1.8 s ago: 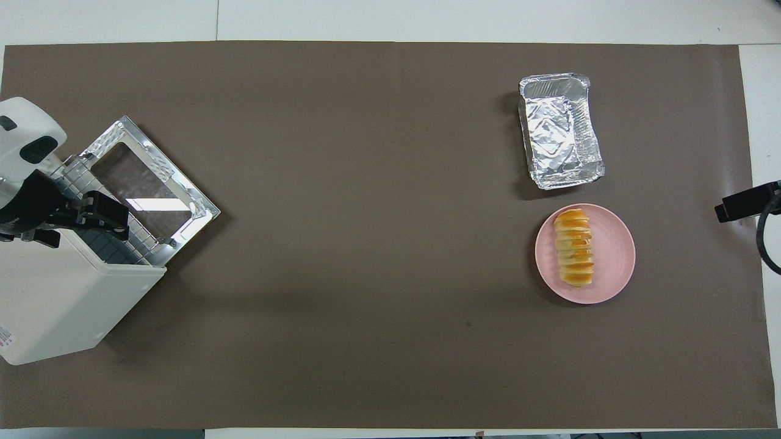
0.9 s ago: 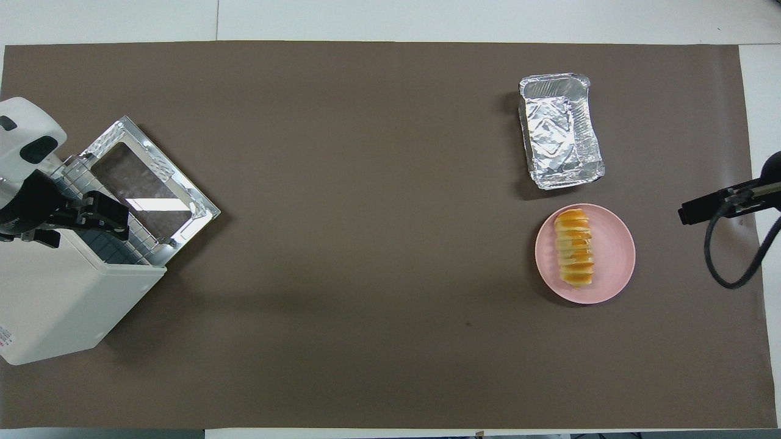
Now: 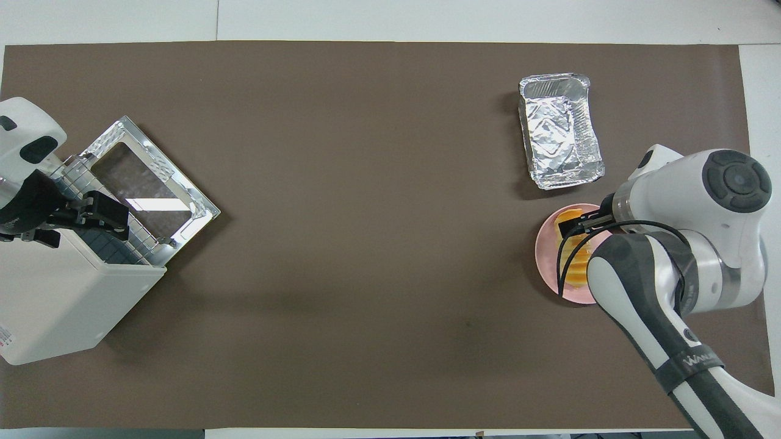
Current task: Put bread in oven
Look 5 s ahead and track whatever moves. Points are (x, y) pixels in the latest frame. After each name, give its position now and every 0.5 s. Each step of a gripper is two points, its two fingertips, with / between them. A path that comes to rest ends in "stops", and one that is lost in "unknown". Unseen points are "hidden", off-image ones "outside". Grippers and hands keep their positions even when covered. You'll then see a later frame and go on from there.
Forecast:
golden ridged bread loaf: (574, 246) (574, 246) (572, 246) (573, 246) (584, 232) (601, 178) (583, 133) (558, 123) (547, 123) stops
robot's right gripper: (611, 216)/(567, 228) (598, 232)/(557, 246) (593, 236)/(555, 250) (578, 241)/(564, 245) (587, 234)/(581, 235) (609, 167)/(603, 169) (583, 126)/(578, 128) (557, 111)/(552, 113) (564, 113)/(546, 119) (608, 105)/(565, 119) (612, 104)/(571, 120)

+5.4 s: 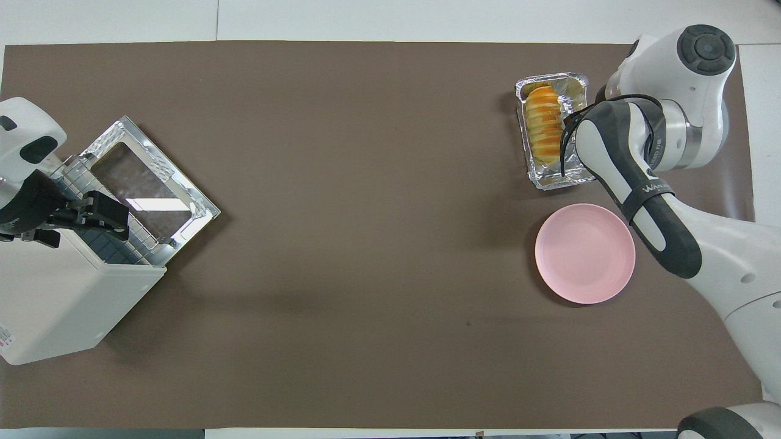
golden ridged bread loaf: (544, 123) (547, 129) (534, 136) (442, 154) (367, 181) (352, 195) stops
aluminium foil tray: (558, 130) (560, 133) (547, 139) (453, 158) (373, 186) (357, 203) stops
robot's left gripper: (121, 232)/(55, 240) (121, 232)/(55, 240) (121, 232)/(55, 240) (121, 232)/(55, 240) (121, 232)/(55, 240) (121, 232)/(55, 240) (121, 232)/(55, 240) (140, 227)/(74, 231) (297, 188)/(242, 194) (407, 208)/(362, 209) (408, 209)/(372, 212)
robot's right gripper: (602, 114)/(572, 125) (584, 124)/(583, 124) (587, 122)/(586, 122) (492, 140)/(491, 141) (397, 180)/(396, 180) (390, 198)/(389, 198) (405, 201)/(375, 199) (511, 155)/(463, 153) (644, 134)/(593, 140) (725, 172)/(666, 188) (770, 210)/(705, 225)

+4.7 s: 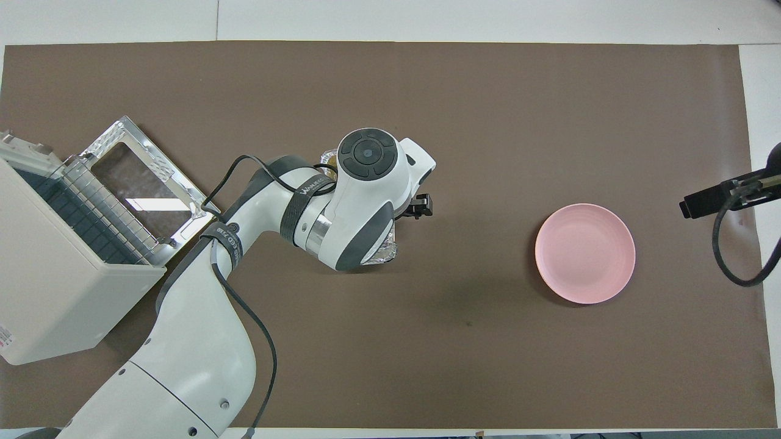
golden ridged bread loaf: (353, 198) (352, 198) (350, 198) (270, 174) (145, 164) (99, 204) (82, 220) (82, 224) (78, 221) (74, 218) (73, 217)
aluminium foil tray: (359, 207) (358, 207) (355, 207) (273, 184) (147, 172) (101, 209) (84, 220) (83, 223) (77, 220) stops
robot's left gripper: (414, 211)/(370, 213) (400, 211)/(380, 212) (387, 210)/(386, 210) (311, 167)/(311, 168) (172, 143)/(172, 143) (132, 184)/(131, 184) (116, 202)/(115, 203) (107, 207)/(107, 207) (118, 195)/(84, 214) (108, 154)/(59, 184) (48, 163)/outside
robot's right gripper: (752, 190)/(688, 208) (768, 213)/(703, 227) stops

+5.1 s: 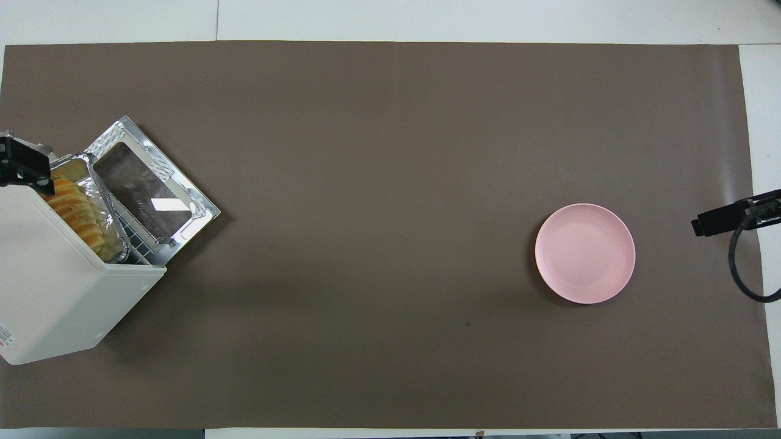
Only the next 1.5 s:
robot's left gripper: (43, 191)/outside (72, 248)/outside (95, 245)/(26, 247) (101, 248)/(33, 249)

